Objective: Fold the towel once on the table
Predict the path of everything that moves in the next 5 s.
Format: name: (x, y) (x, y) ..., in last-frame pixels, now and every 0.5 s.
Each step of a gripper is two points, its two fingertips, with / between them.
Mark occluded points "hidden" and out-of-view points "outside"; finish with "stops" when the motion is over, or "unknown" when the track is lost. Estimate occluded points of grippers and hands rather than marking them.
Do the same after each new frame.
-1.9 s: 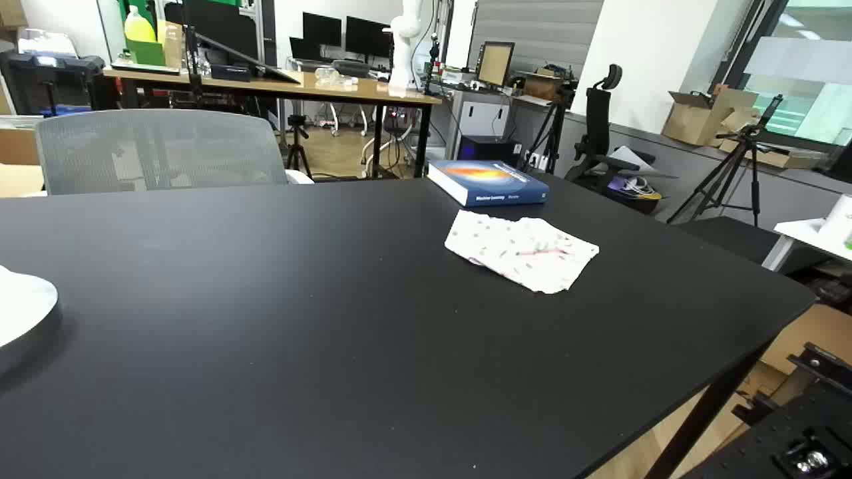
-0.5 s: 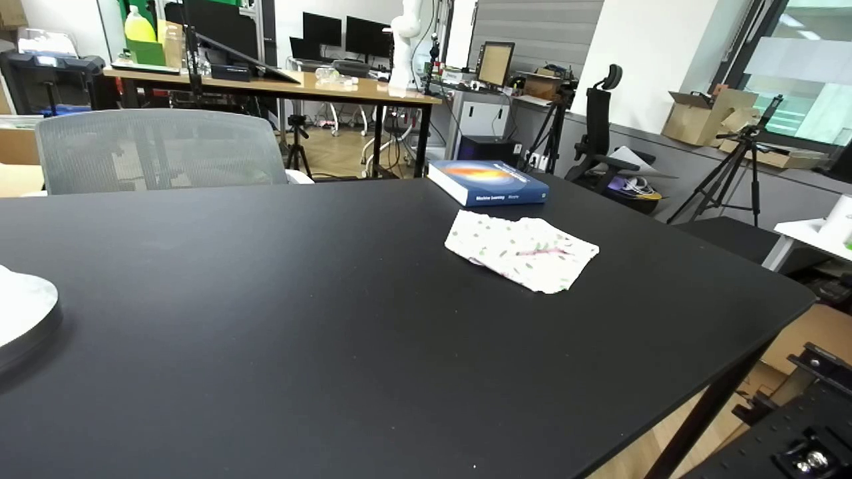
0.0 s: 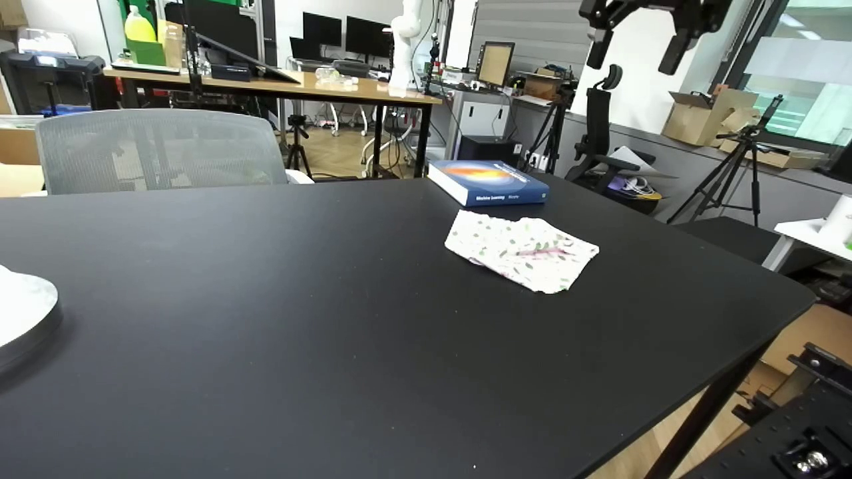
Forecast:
gripper: (662, 70)/(596, 66) (699, 114)/(634, 107) (681, 133)/(634, 126) (681, 150)/(640, 145) (674, 147)/(633, 144) (645, 169)/(608, 175) (644, 210)/(610, 220) (614, 221)/(579, 224) (612, 219)/(578, 224) (610, 226)/(577, 232) (591, 230)/(565, 235)

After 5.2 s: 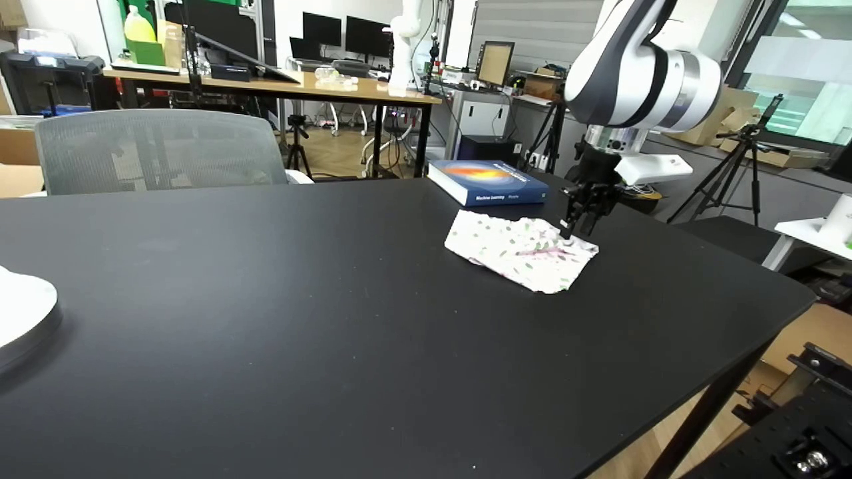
gripper: (585, 233)/(566, 237) (576, 235)/(573, 236) (577, 239)/(573, 240) (587, 239)/(566, 244) (585, 241)/(569, 245) (577, 243)/(577, 243) (566, 226)/(565, 226) (547, 205)/(547, 205) (531, 233)/(530, 233) (521, 261)/(521, 261) (527, 262)/(513, 268)

